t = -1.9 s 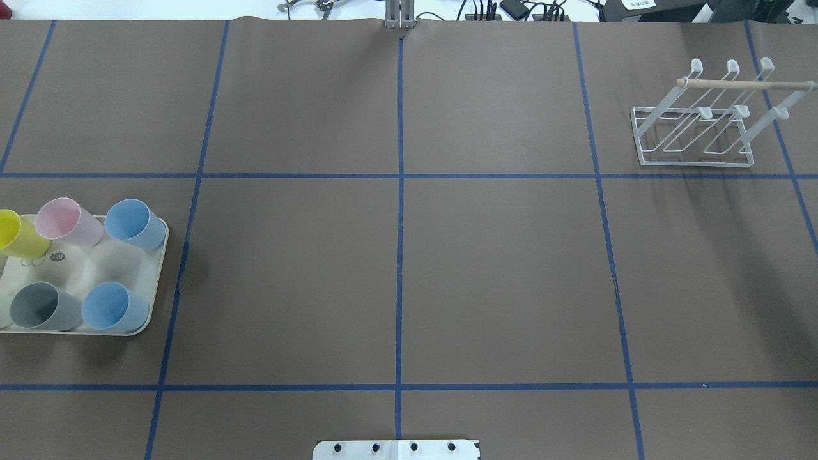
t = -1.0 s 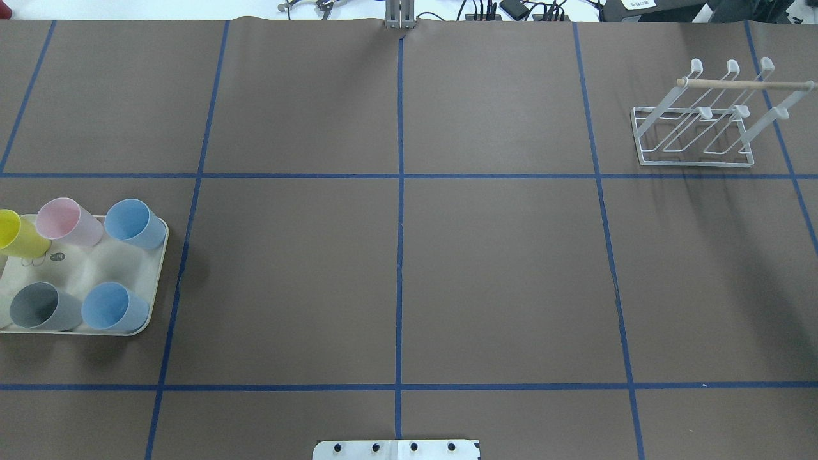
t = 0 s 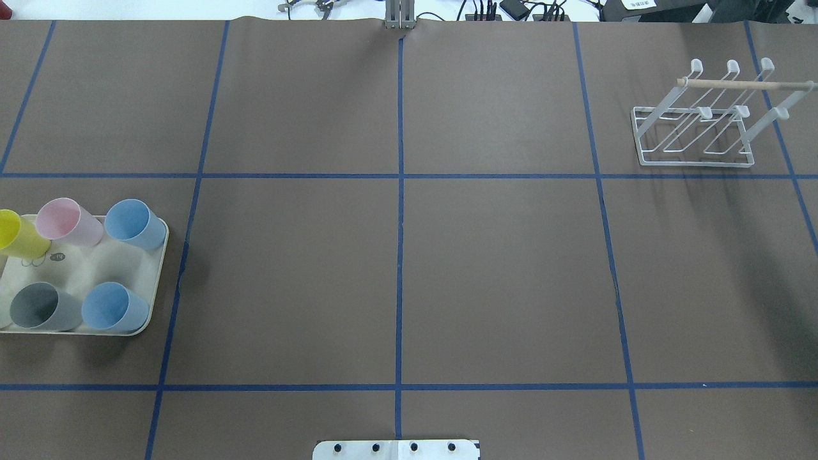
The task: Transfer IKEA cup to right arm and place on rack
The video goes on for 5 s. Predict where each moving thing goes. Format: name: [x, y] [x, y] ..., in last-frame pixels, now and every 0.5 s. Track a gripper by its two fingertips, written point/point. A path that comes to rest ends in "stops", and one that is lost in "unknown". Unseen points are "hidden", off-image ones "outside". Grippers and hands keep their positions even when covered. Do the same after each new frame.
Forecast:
yellow cup: [18, 235] [18, 235] [18, 235] [18, 235] [18, 235] [12, 237] [2, 202] [13, 137] [80, 104] [231, 97] [324, 78]
robot's left gripper: outside outside outside outside/[3, 236] outside/[1, 239] outside outside outside [51, 111]/[52, 110] [209, 110]/[209, 110] [308, 101]/[308, 99]
robot's right gripper: outside [816, 159]/outside [815, 157]/outside [815, 157]/outside [815, 156]/outside [815, 156]/outside [813, 153]/outside [788, 149]/outside [746, 129]/[781, 136] [678, 102]/[713, 120] [591, 96]/[624, 122]

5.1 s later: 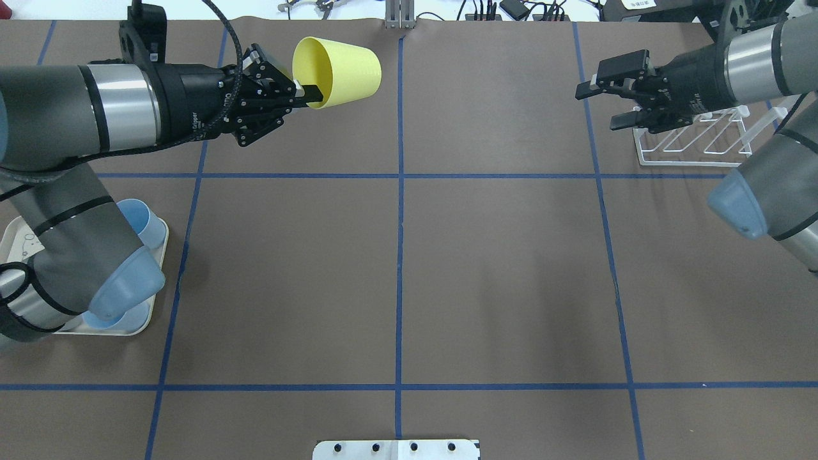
yellow cup: [336, 72] [350, 66] [356, 85] [391, 109] [399, 118] [413, 121] [421, 122] [423, 123] [424, 124] [426, 127] [426, 131]
robot's left gripper: [317, 96]/[318, 95] [332, 91]/[332, 90] [341, 111]/[341, 110] [372, 135]/[372, 133] [380, 143]/[380, 142] [394, 149]/[394, 147] [404, 147]/[404, 146] [404, 148]/[405, 147] [405, 149]/[405, 147] [407, 152]/[407, 151] [406, 160]/[408, 144]
robot's right gripper: [575, 95]/[606, 124] [501, 107]/[516, 149] [477, 98]/[473, 151] [468, 89]/[459, 145] [458, 96]/[448, 151] [453, 97]/[441, 153] [448, 96]/[436, 151] [447, 94]/[435, 150] [448, 91]/[435, 147] [446, 91]/[434, 144] [438, 99]/[429, 139]

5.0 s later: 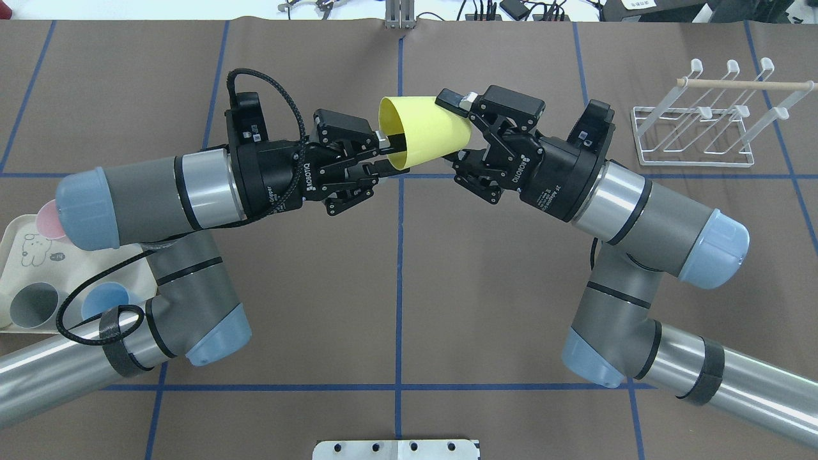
yellow cup: [424, 130] [446, 136] [489, 132] [550, 117] [608, 107] [664, 111] [700, 120] [721, 121] [741, 121] [742, 110] [744, 96]
robot's left gripper: [406, 160]/[408, 144] [389, 174]/[392, 124] [372, 171]/[377, 125] [360, 160]/[366, 116] [349, 146]/[360, 107] [319, 118]/[345, 92] [275, 92]/[314, 82] [193, 81]/[236, 86] [93, 72]/[139, 91] [55, 74]/[102, 96] [47, 81]/[95, 103]
robot's right gripper: [438, 98]/[429, 138] [447, 103]/[437, 142] [505, 117]/[505, 142] [552, 94]/[560, 115] [610, 82]/[623, 100] [666, 90]/[684, 102] [700, 104]/[722, 109] [719, 106]/[745, 107] [728, 107]/[756, 106] [730, 105]/[760, 102] [731, 82]/[762, 79]

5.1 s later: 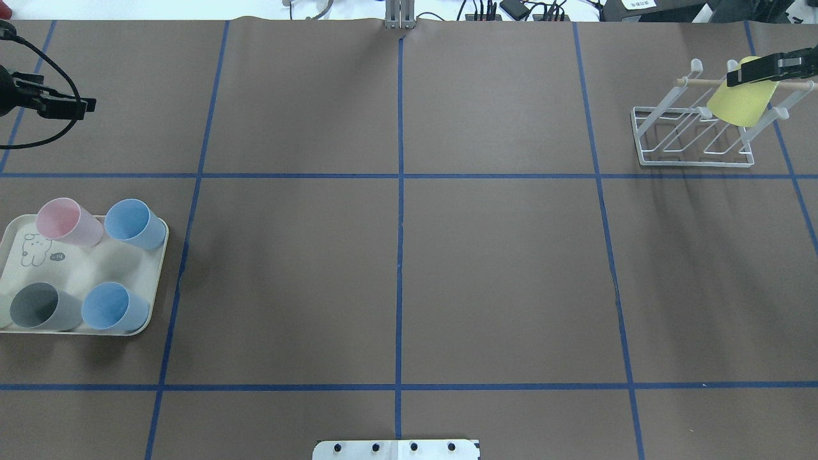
yellow cup: [744, 93] [730, 93] [724, 96] [721, 102] [715, 111] [702, 126] [696, 128] stops
robot's left gripper: [45, 83]/[92, 105] [39, 85]/[88, 107] [40, 83]/[88, 105] [41, 83]/[89, 105] [41, 84]/[89, 106] [40, 85]/[88, 107] [32, 86]/[79, 112] [1, 118]/[45, 145] outside/[7, 196] outside outside
robot's right gripper: [728, 80]/[760, 77] [714, 79]/[747, 75] [708, 83]/[741, 78] [704, 91]/[737, 87] [702, 97]/[735, 93] [700, 98]/[739, 92] [695, 92]/[740, 86] [688, 86]/[737, 85] [679, 106]/[728, 107] [674, 133]/[721, 131] [679, 142]/[725, 138]

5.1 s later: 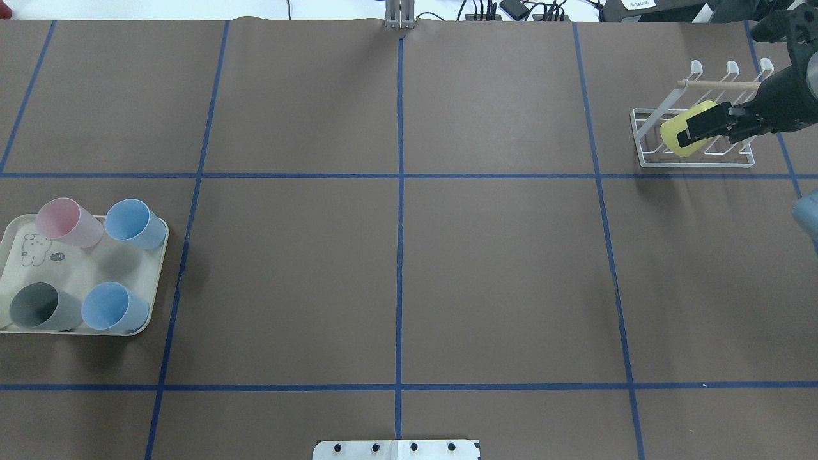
white cup: [1, 310] [1, 310] [1, 310] [1, 310] [1, 310] [0, 283] [1, 210] [21, 131] [94, 72] [200, 57] [264, 50]
robot's left gripper: outside outside outside outside outside outside outside outside [77, 77]/[78, 77] [188, 69]/[189, 69] [263, 70]/[264, 69]
robot's right gripper: [679, 142]/[725, 138] [683, 144]/[729, 140] [682, 143]/[729, 140] [682, 143]/[728, 140] [681, 143]/[728, 140] [679, 141]/[726, 138] [678, 140]/[724, 137] [669, 127]/[716, 129] [650, 113]/[694, 125] [625, 95]/[668, 115] [603, 83]/[639, 115]

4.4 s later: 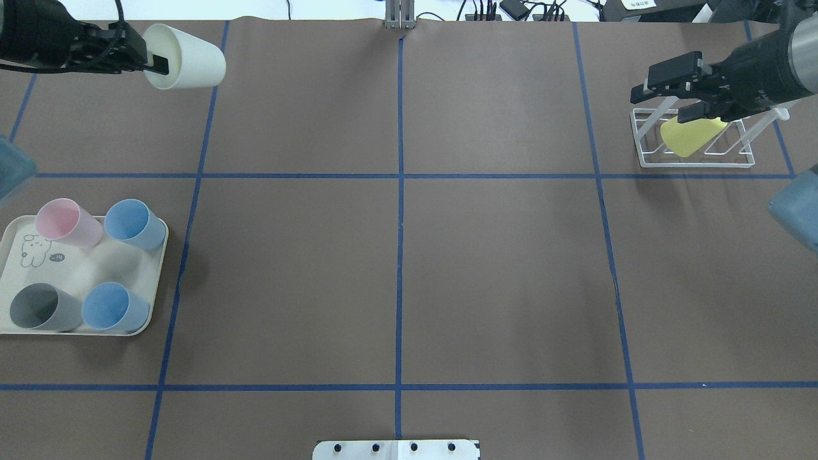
white cup: [184, 59] [249, 52] [314, 45] [374, 39] [386, 42] [386, 42] [400, 43] [416, 49] [430, 55] [433, 58] [437, 61]
robot's left gripper: [166, 69]/[167, 69] [248, 72]/[250, 71] [320, 67]/[321, 66] [359, 64]/[359, 62] [378, 66]/[378, 65] [382, 65]/[382, 64] [393, 69]/[393, 68] [419, 80]/[419, 79] [422, 83]/[422, 81] [424, 87]/[424, 85] [427, 89]/[427, 87]
robot's right gripper: [632, 98]/[675, 116] [606, 86]/[645, 115] [591, 77]/[621, 117] [566, 45]/[591, 100] [549, 11]/[558, 82] [511, 19]/[506, 96] [497, 25]/[486, 103] [494, 13]/[481, 92] [482, 27]/[471, 103] [475, 25]/[464, 102] [473, 24]/[462, 100]

